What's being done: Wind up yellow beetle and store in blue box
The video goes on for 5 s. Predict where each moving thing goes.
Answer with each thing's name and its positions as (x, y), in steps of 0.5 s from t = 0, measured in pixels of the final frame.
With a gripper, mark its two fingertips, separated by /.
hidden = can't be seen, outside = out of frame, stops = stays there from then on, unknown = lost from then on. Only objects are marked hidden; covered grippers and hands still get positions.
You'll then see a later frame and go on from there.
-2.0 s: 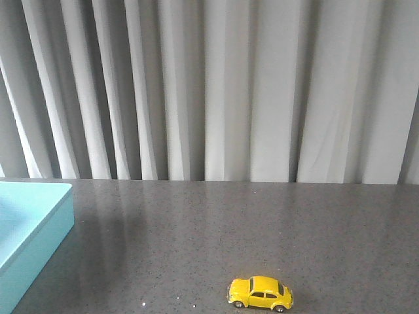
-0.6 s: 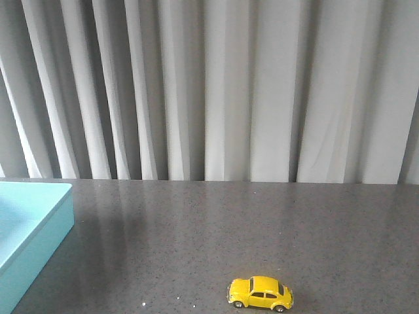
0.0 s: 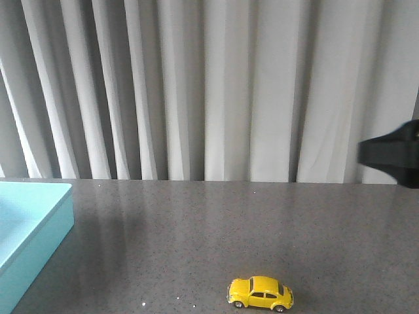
yellow toy beetle car: (261, 294) (261, 294) (261, 294) (261, 294) (283, 297) (322, 300) (397, 304) (375, 300) (253, 290) (134, 280) (96, 279)
robot's right gripper: (385, 154)/outside (279, 242)/(312, 244) (265, 267)/(297, 270) (268, 275)/(293, 278) (290, 286)/(314, 285) (329, 294)/(351, 290) (405, 304)/outside outside (410, 188)/outside outside outside

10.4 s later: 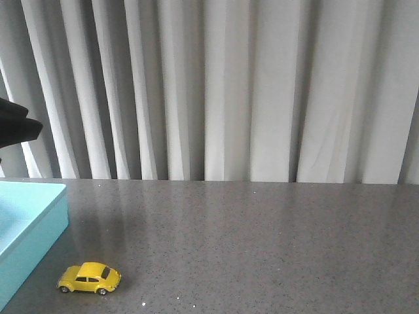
yellow toy beetle car: (89, 279) (89, 279) (89, 279) (89, 279) (89, 279) (89, 279) (88, 279) (71, 260) (37, 210) (4, 162) (1, 244)
robot's left gripper: (24, 118)/(35, 130) (39, 130)/(50, 139) (38, 133)/(52, 141) (22, 161)/(46, 179) (79, 218)/(92, 234) (92, 249)/(102, 266) (97, 266)/(106, 282) (98, 261)/(105, 274) (92, 204)/(99, 214) outside outside

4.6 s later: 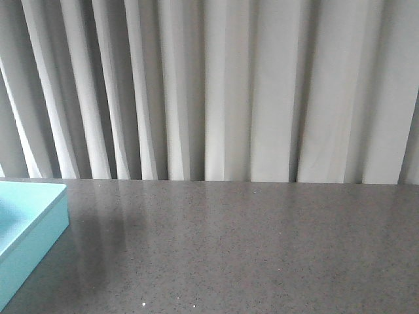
robot's left gripper: outside outside outside/(2, 235) outside/(3, 210) outside (19, 199)/(19, 199) outside outside outside stops

